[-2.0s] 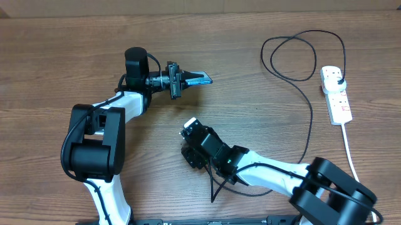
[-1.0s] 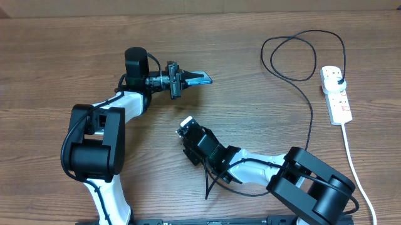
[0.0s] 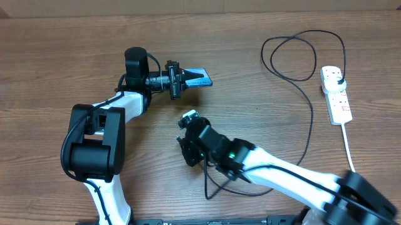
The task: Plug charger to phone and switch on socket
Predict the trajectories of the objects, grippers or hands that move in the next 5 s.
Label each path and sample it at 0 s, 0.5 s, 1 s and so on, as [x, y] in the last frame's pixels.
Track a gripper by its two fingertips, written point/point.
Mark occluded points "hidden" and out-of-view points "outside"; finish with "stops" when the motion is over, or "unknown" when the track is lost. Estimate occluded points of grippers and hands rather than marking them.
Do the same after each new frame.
Galaxy smartphone: [196, 78] [195, 77] [194, 76] [193, 74] [193, 73] [193, 73] [192, 73] [186, 72] [183, 71] [187, 72] [190, 72]
black charging cable connector: hidden hidden hidden [190, 125] hidden hidden hidden [184, 127] [181, 124] [192, 113] [195, 106]
robot's left gripper: [202, 78]/[202, 78] [199, 76]/[199, 76] [199, 77]/[199, 77] [199, 76]/[199, 76] [198, 75]/[198, 75] [198, 75]/[198, 75] [198, 75]/[198, 74] [193, 73]/[193, 73] [189, 73]/[189, 72] [193, 75]/[193, 74] [195, 75]/[195, 75]
robot's right gripper: [184, 143]/[184, 143] [191, 136]/[191, 136] [200, 130]/[209, 127] [187, 133]/[206, 121] [191, 134]/[204, 124] [186, 130]/[197, 122] [190, 129]/[192, 128] [191, 136]/[191, 136] [184, 125]/[184, 125] [196, 114]/[196, 114] [197, 108]/[197, 108]

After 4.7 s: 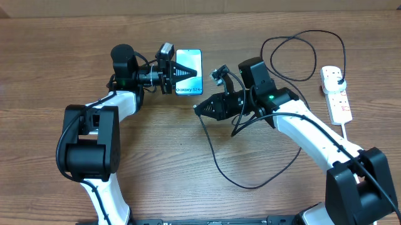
Galaxy smartphone: [189, 72] [191, 72] [195, 72] [189, 74] [182, 76] [180, 74] [179, 74] [176, 73] [165, 71] stops
black charging cable connector: [196, 109] [194, 104] [194, 102] [202, 102] [200, 107] [198, 109] [203, 119] [197, 126] hidden hidden hidden
robot's left gripper: [195, 75]/[195, 75] [197, 76]/[197, 75] [202, 76]/[202, 75] [196, 76]/[196, 75] [188, 79]/[188, 79] [187, 76]/[187, 75] [187, 75]/[186, 75] [185, 75]/[185, 74] [172, 72]/[172, 71] stops
robot's right gripper: [198, 110]/[198, 110] [195, 105]/[195, 105] [196, 103]/[196, 103] [206, 100]/[206, 100] [202, 105]/[202, 105] [200, 109]/[200, 109] [207, 119]/[209, 119] [204, 120]/[222, 117] [192, 138]/[206, 128] [198, 136]/[205, 130] [204, 130]/[204, 130]

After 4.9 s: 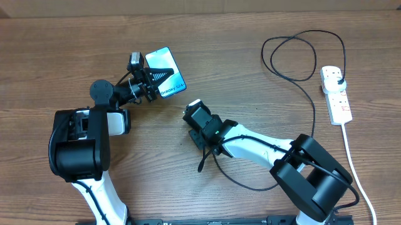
Galaxy smartphone: [166, 72] [167, 74] [170, 76] [176, 77] [178, 77] [181, 77] stops
black charging cable connector: hidden [191, 114] [191, 110] [189, 107] [189, 106] stops
robot's left gripper: [173, 73]/[173, 73] [174, 74]/[173, 74] [181, 79]/[181, 78] [184, 79]/[184, 79] [184, 79]/[184, 79] [187, 79]/[187, 79] [187, 79]/[187, 79] [188, 79]/[188, 79] stops
robot's right gripper: [204, 130]/[204, 130] [198, 128]/[198, 128] [193, 119]/[193, 119] [194, 116]/[194, 116] stops

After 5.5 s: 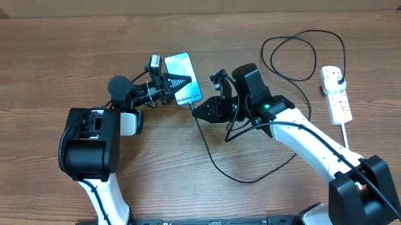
Galaxy smartphone: [184, 79] [184, 79] [184, 79] [185, 79] [189, 84] [196, 92] [205, 103] [199, 102] [197, 104] [195, 106] [193, 107]
black charging cable connector: [192, 106] [192, 106] [192, 106] [192, 107] [194, 113] [201, 120] [209, 128] [203, 128] [200, 130] stops
robot's left gripper: [191, 81]/[191, 81] [191, 81]/[191, 81] [192, 81]/[192, 81] [192, 81]/[192, 81] [196, 88]/[196, 88] [203, 96]/[203, 96] [208, 105]/[209, 104] [200, 105]/[201, 105] [193, 108]/[199, 106] [188, 110]/[202, 104] [169, 114]/[190, 102]
robot's right gripper: [196, 113]/[196, 113] [196, 112]/[196, 112] [196, 112]/[196, 112] [196, 112]/[196, 112] [199, 119]/[208, 117] [218, 123]/[237, 118] [223, 125]/[242, 119] [224, 126]/[245, 120] [225, 127]/[246, 121] [225, 127]/[246, 122] [227, 126]/[253, 120]

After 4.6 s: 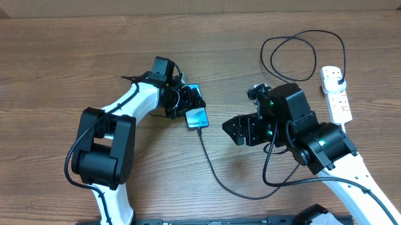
robot's left gripper: [186, 111]/[202, 104] [165, 116]/[186, 102] [153, 106]/[177, 94] [174, 91]/[205, 93] [186, 99]/[217, 105] stops
robot's right gripper: [225, 127]/[246, 122] [231, 123]/[259, 118] [291, 94]/[321, 103] [346, 80]/[366, 99] [358, 83]/[358, 83] [352, 90]/[352, 90] [344, 94]/[344, 94] [343, 95]/[343, 95] [342, 97]/[342, 97] [339, 97]/[339, 97] [340, 101]/[340, 101]

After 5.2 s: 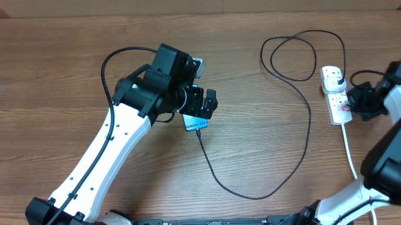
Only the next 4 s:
robot's right gripper: [350, 106]/[350, 106] [370, 91]/[370, 91] [358, 95]/[358, 95] [349, 97]/[349, 97] [342, 96]/[342, 96] [343, 95]/[343, 95] [344, 95]/[344, 95] [342, 95]/[342, 95] [340, 96]/[340, 96]

